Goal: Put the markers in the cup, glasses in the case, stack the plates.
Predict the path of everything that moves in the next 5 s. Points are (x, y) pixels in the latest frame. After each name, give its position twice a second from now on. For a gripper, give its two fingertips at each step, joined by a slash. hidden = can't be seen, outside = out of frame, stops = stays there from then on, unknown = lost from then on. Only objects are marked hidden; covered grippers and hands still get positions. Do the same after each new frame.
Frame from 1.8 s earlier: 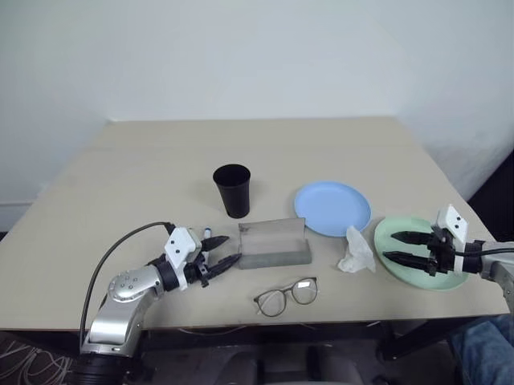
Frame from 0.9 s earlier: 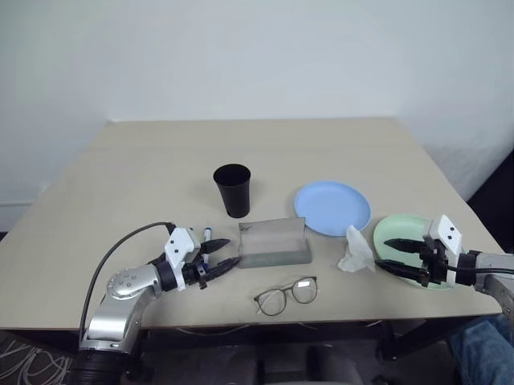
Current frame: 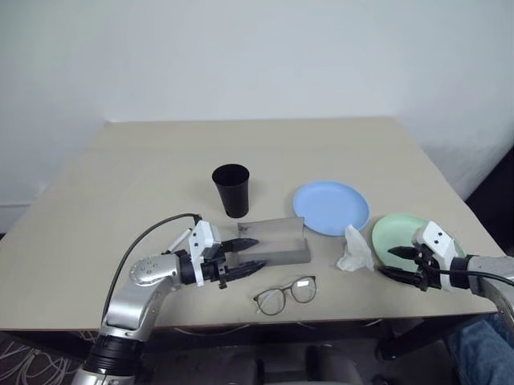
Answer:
green plate: (418, 250) (417, 246) (418, 238) (417, 228) (413, 221) (416, 196) (380, 196) (343, 196) (331, 198) (330, 200) (328, 201)
crumpled white tissue: (356, 252) (354, 251) (353, 250) (353, 250) (353, 250) (353, 250) (353, 250) (353, 250) (349, 249) (344, 249) (343, 249)
eyeglasses: (287, 296) (285, 295) (284, 294) (284, 294) (284, 294) (284, 294) (284, 294) (284, 294) (281, 294) (278, 294) (276, 294)
gray glasses case: (274, 244) (272, 243) (271, 243) (271, 243) (271, 243) (271, 243) (271, 243) (271, 243) (267, 243) (262, 244) (261, 245)
blue-capped marker: hidden hidden hidden hidden hidden hidden hidden (202, 254) (199, 256) (193, 259) (191, 260)
black-capped marker: (172, 248) (171, 248) (170, 248) (170, 248) (170, 248) (170, 248) (170, 248) (170, 248) (165, 251) (160, 254) (158, 255)
left gripper: (259, 241)/(267, 262) (263, 243)/(271, 264) (265, 243)/(272, 264) (265, 241)/(272, 262) (265, 240)/(273, 261) (265, 238)/(273, 259) (263, 235)/(272, 254) (261, 231)/(270, 250) stops
right gripper: (387, 250)/(377, 268) (389, 255)/(383, 264) (389, 246)/(385, 252) (389, 235)/(386, 240) (388, 230)/(385, 234) (390, 207)/(387, 210) (361, 209)/(359, 213) (331, 212)/(330, 216) (322, 215)/(321, 220) (321, 211)/(319, 228) (322, 195)/(316, 225)

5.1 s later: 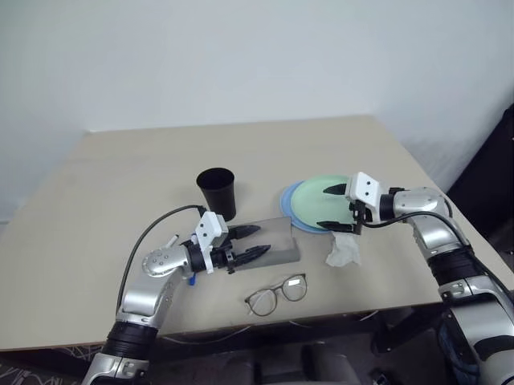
green plate: (328, 201) (328, 201) (328, 201) (317, 204) stops
crumpled white tissue: (343, 249) (343, 249) (343, 249) (343, 249) (343, 249) (343, 249) (343, 249) (344, 253) (338, 197) (332, 202) (331, 202)
left gripper: (261, 228)/(271, 246) (262, 228)/(271, 246) (261, 229)/(271, 247) (263, 228)/(272, 246) (261, 228)/(271, 246) (261, 227)/(271, 245) (263, 227)/(272, 245) (263, 227)/(273, 245) (263, 227)/(273, 245) (262, 227)/(272, 245) (265, 247)/(271, 267)
right gripper: (323, 191)/(316, 223) (359, 197)/(349, 225) (376, 197)/(370, 208) (364, 188)/(358, 199) (357, 201)/(353, 213) (353, 221)/(347, 244) (350, 237)/(342, 253) (349, 244)/(345, 251) (345, 191)/(340, 196) (333, 189)/(326, 202) (330, 205)/(326, 223)

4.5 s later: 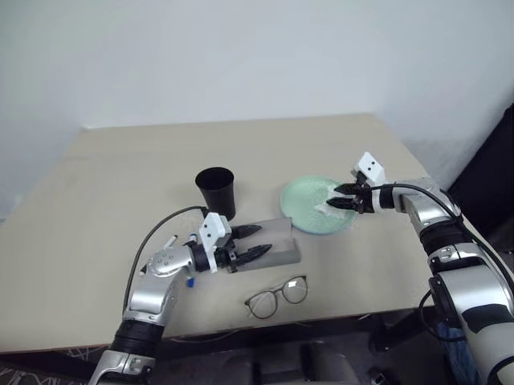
eyeglasses: (276, 294) (276, 294) (276, 294) (276, 295) (277, 296) (278, 274) (277, 239) (264, 243) (262, 249) stops
left gripper: (262, 227)/(272, 245) (265, 247)/(271, 267) (269, 266)/(269, 288) (273, 280)/(271, 297) (279, 288)/(277, 294) (281, 268)/(279, 272) (279, 235)/(278, 239) (267, 239)/(266, 243) (265, 238)/(264, 241) (266, 225)/(266, 228) (267, 212)/(267, 215)
right gripper: (333, 189)/(326, 202) (330, 205)/(326, 223) (327, 221)/(325, 244) (322, 228)/(321, 255) (319, 228)/(317, 254) (320, 227)/(317, 253) (321, 226)/(318, 251) (321, 226)/(317, 250) (321, 226)/(318, 251) (320, 224)/(317, 249) (319, 223)/(316, 247)

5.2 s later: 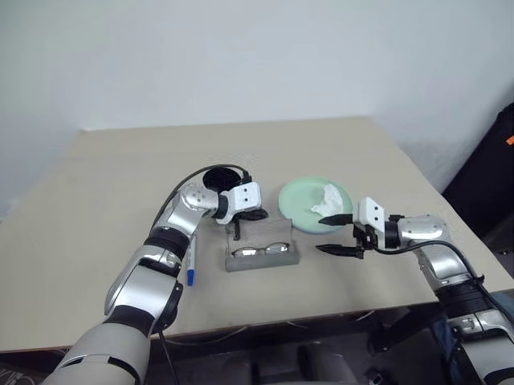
gray glasses case: (261, 245) (261, 245) (261, 245) (261, 245) (261, 245) (261, 245) (261, 245) (261, 251) (261, 255) stops
left gripper: (267, 213)/(267, 216) (264, 212)/(264, 215) (262, 210)/(262, 213) (261, 205)/(261, 207) (264, 203)/(264, 206) (267, 204)/(268, 208) (264, 216)/(265, 219) (263, 230)/(262, 233) (261, 245)/(260, 248) (239, 236)/(240, 239) (205, 231)/(208, 234)

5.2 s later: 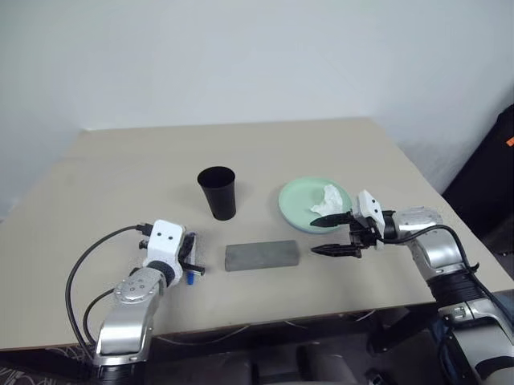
crumpled white tissue: (329, 202) (329, 202) (327, 202) (325, 202) (325, 202) (325, 202) (325, 202) (325, 202) (324, 202) (321, 202) (319, 202)
blue-capped marker: (191, 260) (191, 260) (194, 259) (211, 240) (216, 190) (211, 153) (213, 186) (213, 190) (213, 190) stops
left gripper: (191, 234)/(195, 236) (184, 243)/(201, 246) (190, 244)/(202, 246) (218, 226)/(224, 229) (224, 175)/(231, 179) (210, 122)/(224, 129) (193, 114)/(224, 128) (154, 133)/(188, 149) (138, 170)/(167, 186) (146, 203)/(167, 218) (154, 237)/(166, 249)

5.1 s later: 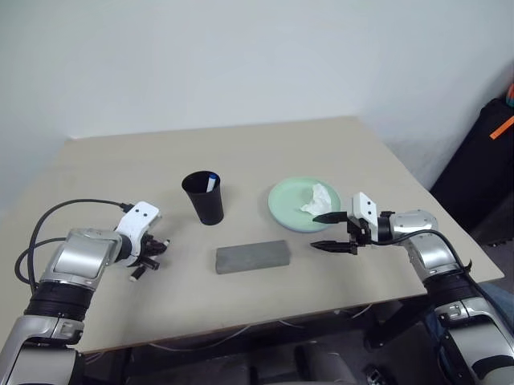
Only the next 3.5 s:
black-capped marker: (149, 261) (193, 195) (201, 161) (197, 141) (204, 155) hidden hidden hidden
left gripper: (160, 244)/(165, 249) (190, 180)/(194, 184) (198, 144)/(202, 148) (195, 123)/(199, 127) (203, 136)/(207, 140) (199, 137)/(214, 146) (185, 120)/(203, 129) (194, 188)/(208, 200)

